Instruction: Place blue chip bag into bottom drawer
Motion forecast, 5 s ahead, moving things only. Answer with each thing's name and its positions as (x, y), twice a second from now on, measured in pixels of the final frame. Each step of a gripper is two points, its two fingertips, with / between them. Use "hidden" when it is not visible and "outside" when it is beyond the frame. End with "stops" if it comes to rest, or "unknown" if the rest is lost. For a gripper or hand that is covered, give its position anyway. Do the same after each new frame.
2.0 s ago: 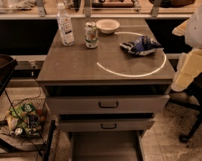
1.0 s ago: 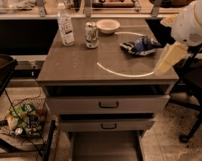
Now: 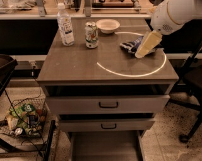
blue chip bag: (142, 46) (142, 46) (142, 46) (142, 46) (142, 46) (139, 46) (138, 45) (138, 45) (137, 43) (138, 41) (145, 40)
robot gripper: (138, 56)/(148, 12) (140, 53)/(152, 14) (142, 50)/(156, 15) (139, 52)/(151, 25) (136, 55)/(147, 35) (135, 52)/(144, 38) (137, 50)/(143, 38) (137, 49)/(143, 38) (138, 47)/(142, 35) (141, 44)/(144, 31) (150, 43)/(152, 27)

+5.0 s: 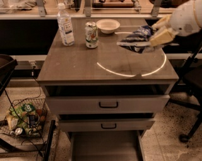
blue chip bag: (145, 40) (157, 60) (171, 88) (168, 103) (164, 117) (164, 123) (164, 141) (157, 146) (151, 152) (144, 154) (138, 147)
robot gripper: (150, 43)/(152, 27) (164, 64)/(165, 47) (178, 93)/(180, 76) (173, 106)/(176, 92) (168, 119)/(171, 108) (168, 125)/(171, 113) (168, 143)/(170, 131) (161, 149)/(163, 137) (153, 155)/(156, 144) (146, 157)/(149, 146) (140, 151)/(144, 141)

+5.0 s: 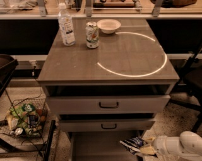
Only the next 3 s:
blue chip bag: (138, 147) (134, 142) (132, 142) (127, 144) (125, 145) (123, 145) (121, 145)
robot gripper: (140, 151)/(144, 141) (135, 145)/(140, 136) (133, 145)/(137, 137) (128, 147)/(133, 139) (126, 147)/(130, 139) (124, 147)/(129, 139) (122, 147)/(127, 139)

